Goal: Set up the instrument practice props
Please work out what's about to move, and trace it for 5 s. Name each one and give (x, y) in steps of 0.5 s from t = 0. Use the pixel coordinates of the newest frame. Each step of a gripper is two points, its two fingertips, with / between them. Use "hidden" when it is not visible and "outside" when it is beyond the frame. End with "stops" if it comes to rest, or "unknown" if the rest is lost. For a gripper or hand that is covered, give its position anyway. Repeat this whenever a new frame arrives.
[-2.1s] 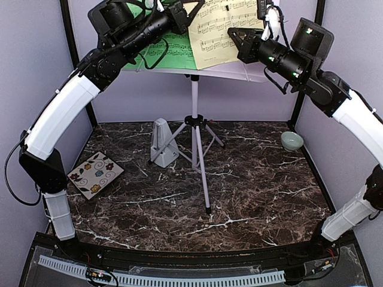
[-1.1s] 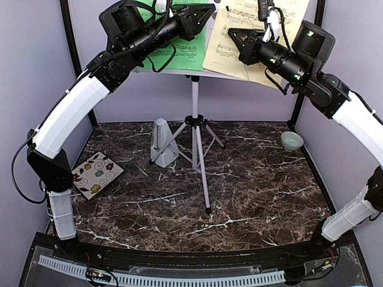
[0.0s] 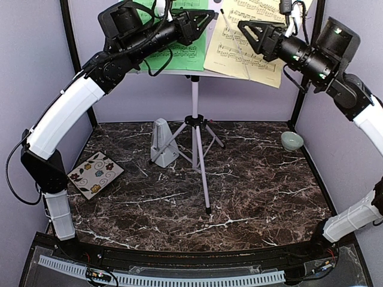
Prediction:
yellow sheet music page: (254, 38) (254, 38) (254, 38) (253, 38) (250, 38) (248, 38) (248, 37) (248, 36) (248, 35) (245, 34) (244, 37)
robot's left gripper: (206, 13)/(214, 14) (217, 25)/(225, 25) (225, 41)/(233, 40) (230, 41)/(237, 39) (238, 47)/(243, 46) (237, 43)/(240, 42) stops
robot's right gripper: (239, 23)/(248, 23) (289, 19)/(297, 24) (295, 22)/(301, 28) (285, 23)/(289, 28) (286, 18)/(287, 19) (284, 17)/(285, 17) (283, 12)/(283, 12) (283, 11)/(283, 11) (286, 9)/(286, 9) (282, 8)/(282, 8) (280, 12)/(280, 12)

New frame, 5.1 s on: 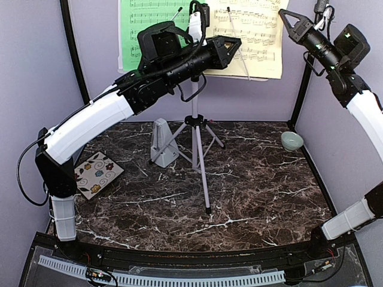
white metronome: (163, 145) (163, 145) (163, 145) (163, 145) (163, 145) (163, 145) (163, 145) (163, 145) (163, 144) (158, 143) (140, 141)
robot's left gripper: (235, 42)/(239, 42) (232, 42)/(242, 42) (211, 57)/(228, 57) (162, 71)/(180, 69) (95, 103)/(109, 93) (114, 126)/(129, 120) (140, 124)/(151, 126) (151, 122)/(161, 125) (158, 125)/(168, 129) (150, 123)/(159, 126) (132, 120)/(142, 123)
robot's right gripper: (280, 12)/(280, 12) (278, 12)/(280, 13) (276, 10)/(286, 16) (292, 22)/(303, 32) (288, 65)/(300, 77) (277, 98)/(289, 109) (271, 114)/(283, 124) (268, 114)/(278, 125) (254, 118)/(264, 129) stops

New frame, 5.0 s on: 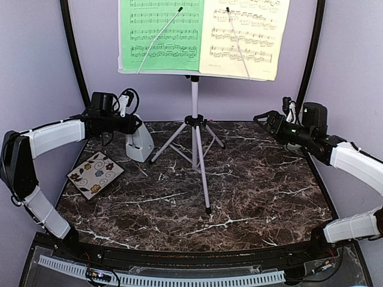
white metronome: (139, 141) (145, 161) (169, 196) (176, 197) (179, 196) stops
robot's left gripper: (131, 120)/(141, 123) (133, 134)/(143, 139) (162, 170)/(170, 179) (176, 172)/(185, 183) (164, 167)/(178, 184) (168, 178)/(178, 193) (169, 178)/(177, 190) (172, 171)/(179, 183) (170, 172)/(177, 182) (171, 172)/(177, 182) (166, 165)/(180, 181)
robot's right gripper: (254, 119)/(265, 129) (251, 122)/(262, 131) (245, 127)/(256, 135) (224, 135)/(235, 139) (197, 153)/(211, 152) (180, 164)/(194, 162) (178, 169)/(191, 167) (178, 171)/(190, 168) (177, 171)/(190, 167) (177, 171)/(189, 166) (178, 163)/(195, 158)

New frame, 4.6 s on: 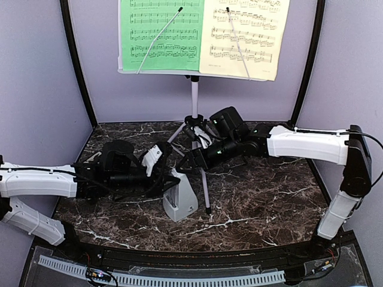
white metronome: (180, 196) (180, 196) (180, 196) (180, 196) (182, 196) (186, 197) (187, 196) (185, 197) (185, 202) (189, 217) (190, 218)
robot's left gripper: (172, 171)/(179, 181) (161, 163)/(176, 177) (135, 165)/(153, 165) (124, 168)/(141, 165) (119, 171)/(138, 166) (126, 183)/(142, 179) (141, 183)/(145, 184) (145, 187)/(146, 191) (148, 183)/(149, 201) (153, 186)/(151, 216) (162, 194)/(157, 226)
robot's right gripper: (177, 171)/(190, 165) (180, 162)/(198, 156) (167, 180)/(190, 172) (164, 188)/(187, 179) (169, 188)/(185, 179) (182, 195)/(193, 179) (182, 196)/(188, 175) (184, 200)/(187, 175) (183, 209)/(183, 181) (190, 225)/(185, 197) (191, 226)/(186, 197)

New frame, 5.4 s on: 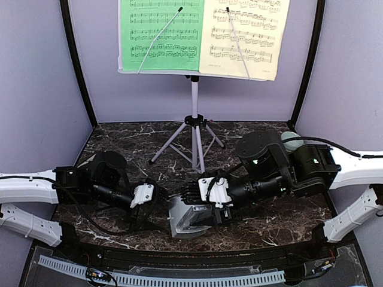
white metronome: (190, 216) (190, 217) (191, 216) (176, 206) (167, 200) (168, 202) (168, 202) (168, 202) (166, 200) (165, 190) (162, 181)
robot's left gripper: (169, 199)/(164, 229) (172, 200)/(168, 224) (171, 202)/(169, 221) (141, 177)/(153, 203) (110, 175)/(130, 180) (120, 181)/(140, 188) (140, 176)/(159, 185) (153, 184)/(174, 193) (156, 183)/(171, 187) (151, 174)/(166, 177) (145, 165)/(160, 166)
robot's right gripper: (191, 225)/(186, 196) (190, 225)/(185, 196) (191, 225)/(186, 197) (167, 196)/(175, 174) (154, 197)/(167, 182) (146, 194)/(165, 172) (177, 182)/(200, 165) (191, 192)/(211, 179) (191, 193)/(208, 182) (189, 199)/(198, 192) (183, 196)/(191, 188)

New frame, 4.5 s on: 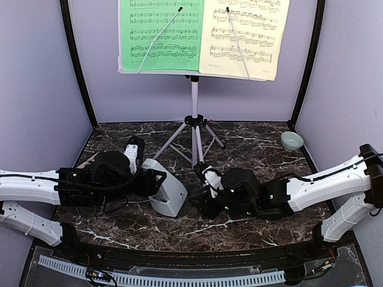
white metronome: (165, 190) (162, 181) (164, 177) (165, 176) (165, 171) (165, 166) (166, 161) (164, 166) (156, 157) (155, 158) (158, 161)
robot's left gripper: (150, 172)/(165, 174) (145, 164)/(160, 165) (147, 161)/(161, 161) (147, 160)/(162, 161) (148, 156)/(163, 158) (150, 150)/(164, 154) (151, 145)/(165, 151) (147, 150)/(162, 153) (139, 139)/(155, 140) (139, 142)/(156, 143) (142, 143)/(159, 145)
robot's right gripper: (189, 199)/(197, 192) (181, 194)/(189, 187) (180, 185)/(186, 181) (184, 180)/(186, 179) (186, 174)/(186, 174) (187, 168)/(187, 168) (191, 158)/(191, 158) (184, 158)/(190, 159) (175, 165)/(184, 164) (175, 168)/(182, 166) (172, 172)/(181, 169)

